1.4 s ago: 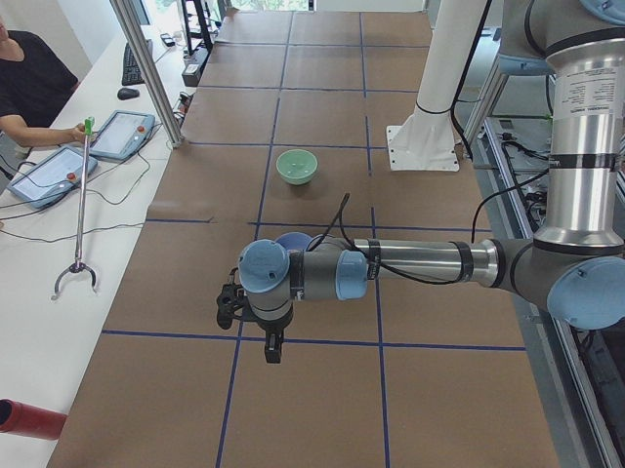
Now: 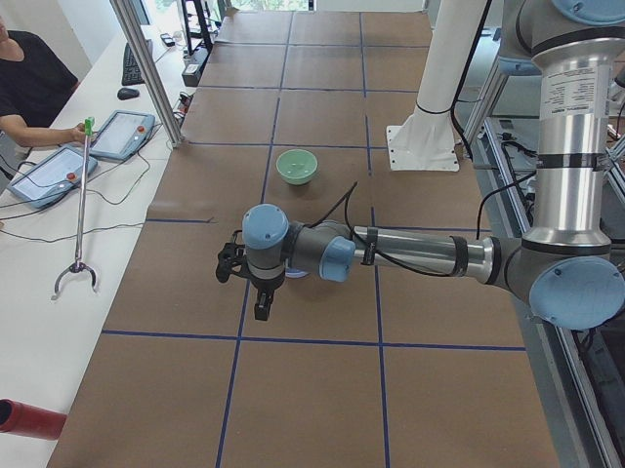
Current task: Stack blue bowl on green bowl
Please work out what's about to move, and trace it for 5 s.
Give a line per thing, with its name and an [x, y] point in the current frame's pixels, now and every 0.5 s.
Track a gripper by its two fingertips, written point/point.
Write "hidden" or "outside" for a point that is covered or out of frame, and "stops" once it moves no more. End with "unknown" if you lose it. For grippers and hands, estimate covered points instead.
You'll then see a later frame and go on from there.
blue bowl: [293, 255] [293, 255] [293, 255] [293, 255] [293, 255] [293, 252] [289, 227] [289, 198] [293, 162] [297, 132] [296, 145]
robot gripper: [261, 320]/[265, 308] [272, 306]/[275, 294] [284, 292]/[286, 280] [289, 286]/[290, 276] [291, 284]/[292, 277] [292, 279]/[293, 274] [287, 252]/[288, 248] [288, 220]/[288, 216] [296, 181]/[296, 178] [303, 150]/[302, 146] [302, 159]/[300, 155]

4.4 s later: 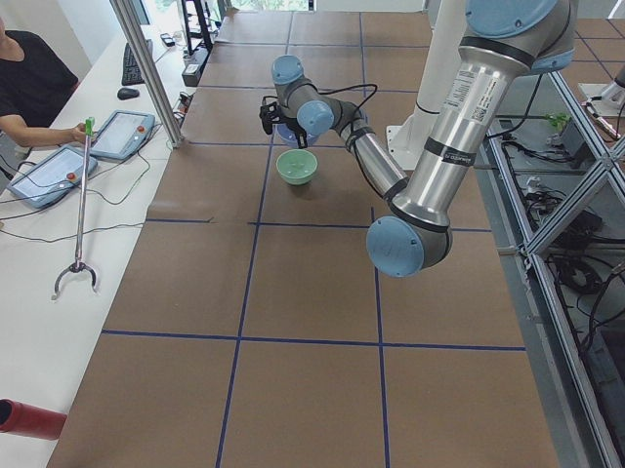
blue bowl: [297, 131] [296, 143] [296, 156] [296, 163] stops
robot gripper: [303, 148]/[302, 144] [302, 158]/[300, 154] [301, 168]/[299, 163] [297, 174]/[295, 168] [287, 175]/[287, 168] [278, 183]/[280, 175] [265, 233]/[269, 223] [256, 281]/[261, 271] [266, 323]/[270, 312] [274, 359]/[277, 347] [271, 357]/[274, 345]

